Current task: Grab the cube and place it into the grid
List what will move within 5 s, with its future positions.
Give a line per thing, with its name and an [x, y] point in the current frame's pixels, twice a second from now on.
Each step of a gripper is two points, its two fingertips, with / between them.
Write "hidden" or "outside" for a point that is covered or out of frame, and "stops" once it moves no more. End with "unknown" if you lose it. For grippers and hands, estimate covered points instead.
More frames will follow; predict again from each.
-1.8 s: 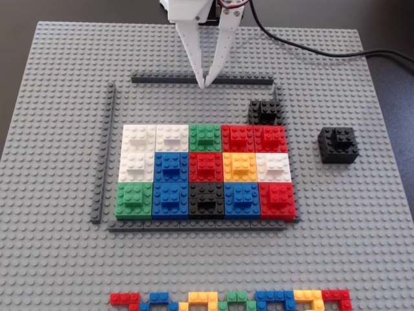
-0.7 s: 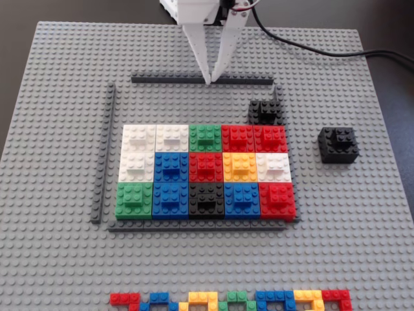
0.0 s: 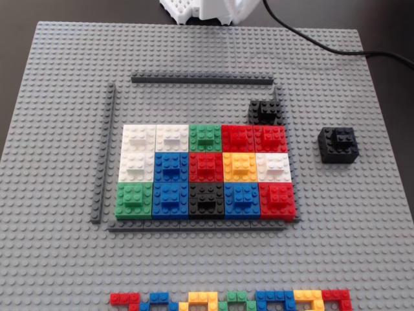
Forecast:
black brick cube: [338, 145] [338, 145] [338, 145] [338, 145] [338, 145] [338, 145] [337, 145] [337, 145] [331, 139] [342, 89] [267, 60]
white robot gripper: [235, 24]/[238, 22] [284, 14]/[288, 13] [328, 60]/[334, 57] [347, 98]/[378, 96] [337, 121]/[395, 121] [330, 137]/[388, 135] [326, 141]/[373, 140] [330, 139]/[355, 139] [327, 133]/[348, 133] [335, 80]/[360, 76] [255, 45]/[283, 42]

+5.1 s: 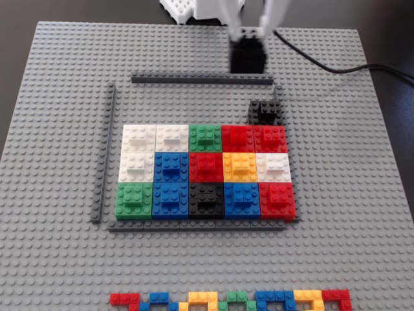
black brick cube: [248, 56] [227, 71] [223, 90] [232, 108] [235, 111] stops
white robot gripper: [235, 40]/[263, 38] [216, 61]/[240, 59] [212, 82]/[234, 81] [222, 99]/[244, 98] [224, 106]/[246, 104] [224, 109]/[246, 108] [225, 110]/[248, 108] [226, 111]/[249, 109] [228, 111]/[250, 110] [234, 83]/[251, 81] [239, 55]/[251, 52]

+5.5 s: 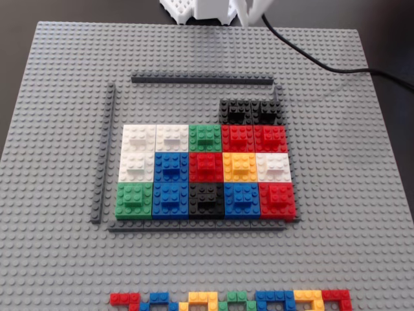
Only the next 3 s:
white robot gripper: [245, 27]/[251, 23] [219, 45]/[224, 42] [192, 62]/[198, 60] [184, 79]/[190, 76] [195, 88]/[200, 86] stops

